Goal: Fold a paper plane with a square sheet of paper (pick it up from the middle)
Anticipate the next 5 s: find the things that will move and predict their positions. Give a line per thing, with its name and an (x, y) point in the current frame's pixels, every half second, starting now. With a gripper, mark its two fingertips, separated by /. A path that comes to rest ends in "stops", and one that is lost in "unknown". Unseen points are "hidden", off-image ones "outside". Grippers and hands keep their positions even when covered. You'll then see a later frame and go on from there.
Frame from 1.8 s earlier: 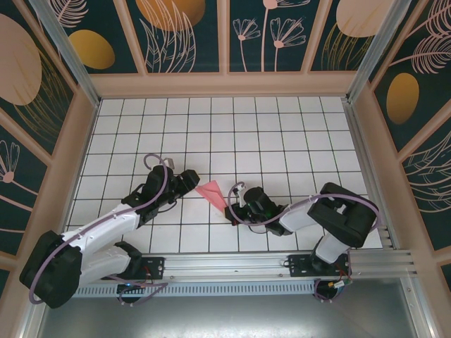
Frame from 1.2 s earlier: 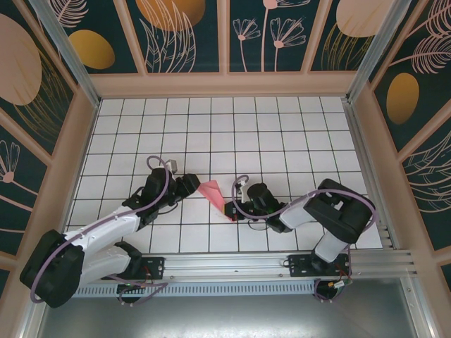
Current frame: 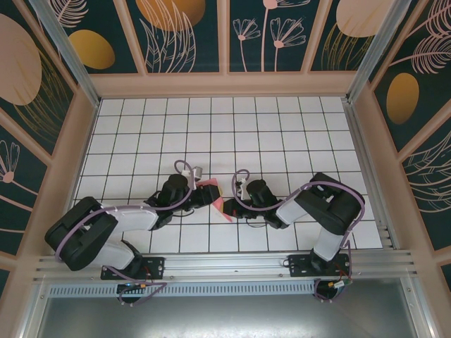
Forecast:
robot's right gripper: (221, 208)/(222, 208) (221, 208)/(221, 208) (221, 208)/(221, 208) (221, 208)/(221, 208) (220, 208)/(222, 208) (224, 208)/(226, 209) (224, 212)/(224, 212) (224, 216)/(226, 216) (224, 218)/(225, 218) (228, 220)/(228, 220) (227, 221)/(228, 221)

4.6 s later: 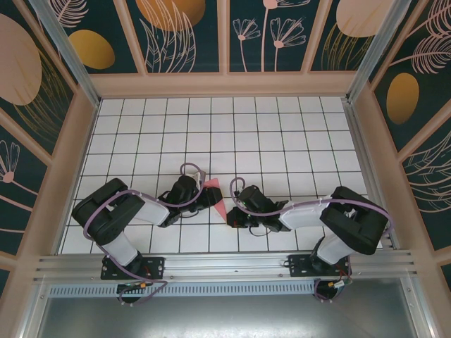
robot's right gripper: (228, 221)/(228, 221) (229, 221)/(231, 221) (223, 207)/(224, 208) (221, 211)/(222, 211) (226, 217)/(227, 217) (219, 206)/(220, 207) (221, 212)/(221, 213) (222, 222)/(223, 223) (228, 223)/(229, 224) (216, 212)/(217, 212) (212, 209)/(213, 209)

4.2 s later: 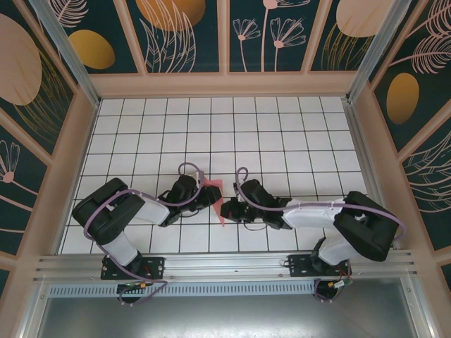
pink folded paper plane: (216, 196) (214, 197) (213, 198) (212, 199) (212, 199) (211, 199) (210, 200) stops
robot's left gripper: (217, 196)/(221, 194) (213, 197)/(217, 194) (213, 197)/(217, 194) (207, 197)/(214, 193) (208, 192)/(216, 189) (215, 191)/(223, 187) (208, 193)/(216, 190) (203, 190)/(211, 187) (188, 185)/(197, 181) (195, 179)/(202, 177) (208, 196)/(215, 194)

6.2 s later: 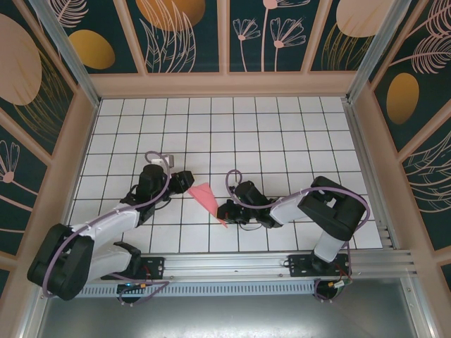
robot's left gripper: (185, 177)/(192, 175) (209, 193)/(214, 192) (207, 194)/(211, 193) stops
robot's right gripper: (217, 216)/(217, 216) (217, 215)/(217, 216) (213, 212)/(214, 212) (208, 210)/(209, 210) (213, 214)/(214, 214) (220, 223)/(221, 223) (216, 216)/(218, 216) (219, 222)/(221, 222) (229, 228)/(230, 228) (213, 211)/(214, 212) (216, 214)/(217, 214)

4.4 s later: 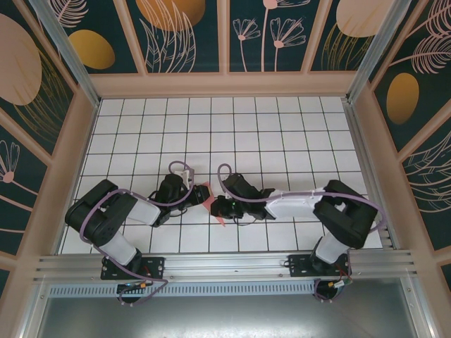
pink folded paper plane: (206, 199) (206, 199) (197, 194) (197, 195) (196, 196) (195, 197) (196, 198) (209, 200) (215, 200) stops
robot's left gripper: (206, 192)/(210, 191) (206, 192)/(210, 191) (196, 186)/(201, 185) (196, 187)/(200, 186) (196, 189)/(200, 188) (191, 189)/(196, 187) (181, 185)/(186, 182) (171, 179)/(178, 175) (179, 185)/(186, 182) (187, 189)/(195, 186) (203, 188)/(216, 185)
robot's right gripper: (212, 211)/(214, 212) (216, 214)/(217, 214) (216, 214)/(217, 214) (209, 209)/(210, 209) (200, 206)/(201, 206) (202, 208)/(203, 208) (203, 210)/(203, 210) (209, 213)/(209, 213) (221, 211)/(221, 212) (220, 208)/(221, 209) (244, 197)/(247, 200)

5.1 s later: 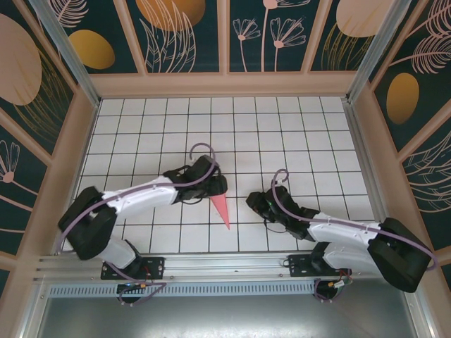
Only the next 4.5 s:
pink folded paper plane: (217, 201) (217, 201) (217, 201) (217, 201) (217, 201) (217, 200) (220, 196) (231, 186) stops
robot's left gripper: (207, 188)/(222, 185) (203, 191)/(220, 191) (200, 193)/(210, 193) (199, 196)/(205, 196) (199, 196)/(205, 196) (199, 196)/(205, 196) (197, 194)/(204, 194) (182, 184)/(190, 183) (173, 186)/(181, 184) (171, 186)/(180, 184)
robot's right gripper: (248, 198)/(253, 201) (251, 200)/(256, 204) (240, 200)/(246, 204) (223, 203)/(231, 205) (216, 205)/(224, 207) (213, 209)/(219, 210) (216, 210)/(218, 210) (235, 186)/(236, 186) stops

